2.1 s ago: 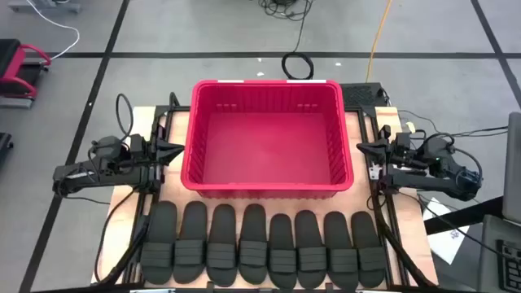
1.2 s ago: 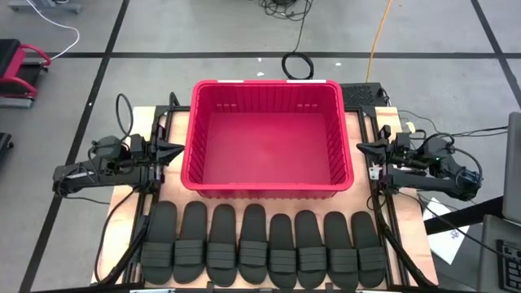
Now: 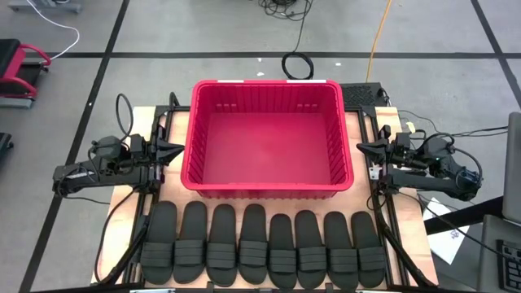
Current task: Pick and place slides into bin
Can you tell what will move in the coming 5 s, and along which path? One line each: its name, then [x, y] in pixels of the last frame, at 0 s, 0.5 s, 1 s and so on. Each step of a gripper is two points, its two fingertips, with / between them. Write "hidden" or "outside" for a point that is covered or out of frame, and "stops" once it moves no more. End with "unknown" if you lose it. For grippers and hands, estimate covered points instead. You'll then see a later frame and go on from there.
robot's left gripper: [185, 147]/[185, 149] [185, 147]/[185, 149] [181, 139]/[181, 141] [182, 142]/[182, 143] [178, 140]/[177, 142] [178, 145]/[177, 147] [213, 173]/[212, 175] [210, 220]/[210, 220] [182, 230]/[182, 230] [193, 230]/[193, 239] [191, 228]/[191, 244]
robot's right gripper: [358, 146]/[358, 146] [358, 146]/[358, 146] [358, 146]/[358, 146] [358, 145]/[358, 145] [356, 146]/[356, 146] [354, 145]/[354, 145] [379, 139]/[379, 139] [397, 134]/[397, 134] [402, 123]/[402, 123] [407, 118]/[407, 118] [406, 119]/[406, 119]

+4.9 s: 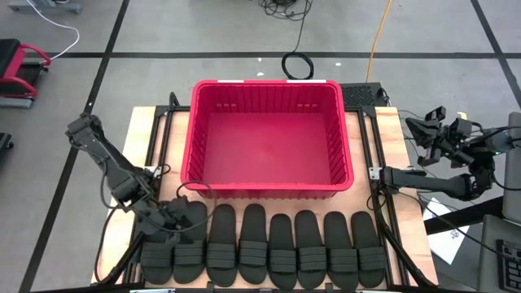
black slide sandal: [160, 243] [160, 243] [160, 243] [160, 243] [160, 243] [157, 243] [157, 230] [166, 182] [153, 109] [149, 67] [249, 95]
robot's left gripper: [193, 229]/[193, 244] [166, 239]/[165, 254] [157, 235]/[155, 252] [160, 247]/[158, 262] [155, 255]/[154, 260] [150, 261]/[150, 262] [151, 248]/[151, 248] [167, 210]/[167, 211] [162, 137]/[162, 137] [174, 100]/[174, 100] [238, 115]/[238, 115]
robot's right gripper: [406, 119]/[406, 119] [406, 119]/[406, 119] [403, 121]/[403, 121] [403, 121]/[403, 121] [403, 122]/[403, 122] [402, 122]/[402, 122] [402, 122]/[402, 122] [402, 122]/[402, 122] [402, 122]/[402, 122] [399, 123]/[399, 123] [396, 125]/[396, 125]

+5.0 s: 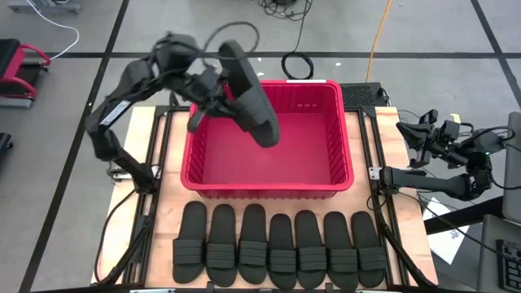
black slide sandal: [249, 95] [236, 102] [227, 112] [223, 131] [220, 148] [220, 153] stops
robot's left gripper: [238, 115]/[238, 115] [228, 129]/[228, 129] [226, 131]/[226, 131] [217, 148]/[217, 148] [215, 159]/[215, 159] [217, 165]/[217, 165] [219, 163]/[218, 163] [219, 159]/[219, 161] [221, 158]/[219, 164] [222, 148]/[218, 160] [216, 117]/[214, 129]

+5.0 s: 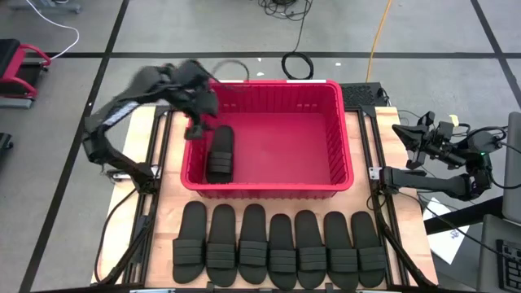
black slide sandal: [190, 243] [190, 243] [190, 243] [190, 243] [190, 243] [190, 243] [190, 243] [189, 243] [186, 253] [180, 243] [188, 219]
black slide sandal: [222, 245] [222, 245] [222, 245] [222, 245] [222, 245] [222, 245] [222, 245] [222, 245] [218, 250] [216, 256] [215, 256]
robot's left gripper: [216, 117]/[214, 129] [190, 156]/[190, 156] [187, 222]/[187, 222] [183, 246]/[183, 246] [190, 242]/[188, 249] [187, 237]/[185, 250] [189, 240]/[186, 251] [180, 250]/[179, 252] [183, 261]/[183, 261] [174, 253]/[174, 253] [182, 233]/[182, 233]

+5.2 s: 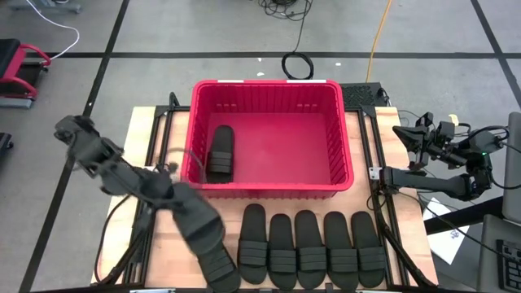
black slide sandal: [191, 210] [191, 145] [197, 148] [212, 169] [250, 129] [258, 115] [255, 130] [250, 139] [248, 146] [246, 151] [244, 153]
robot's left gripper: [187, 209]/[187, 209] [180, 164]/[180, 164] [181, 162]/[181, 162] [196, 179]/[196, 179] [233, 143]/[233, 143] [248, 122]/[248, 122] [245, 135]/[245, 135] [242, 145]/[242, 145] [240, 151]/[240, 151] [239, 155]/[239, 155] [238, 153]/[237, 154]
robot's right gripper: [393, 128]/[393, 128] [393, 127]/[393, 127] [387, 128]/[387, 128] [382, 129]/[382, 129] stops

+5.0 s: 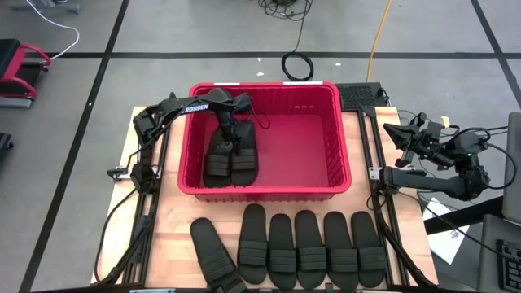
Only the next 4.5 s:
black slide sandal: [218, 158] [218, 158] [218, 158] [218, 158] [218, 158] [218, 158] [218, 158] [218, 157] [219, 153] [217, 147]
robot's left gripper: [238, 153]/[238, 154] [238, 146]/[236, 152] [232, 140]/[229, 146] [220, 156]/[219, 161] [220, 161]/[218, 165] [221, 148]/[220, 152] [215, 157]/[214, 164] [214, 159]/[214, 160] [216, 152]/[216, 152] [214, 145]/[214, 145]

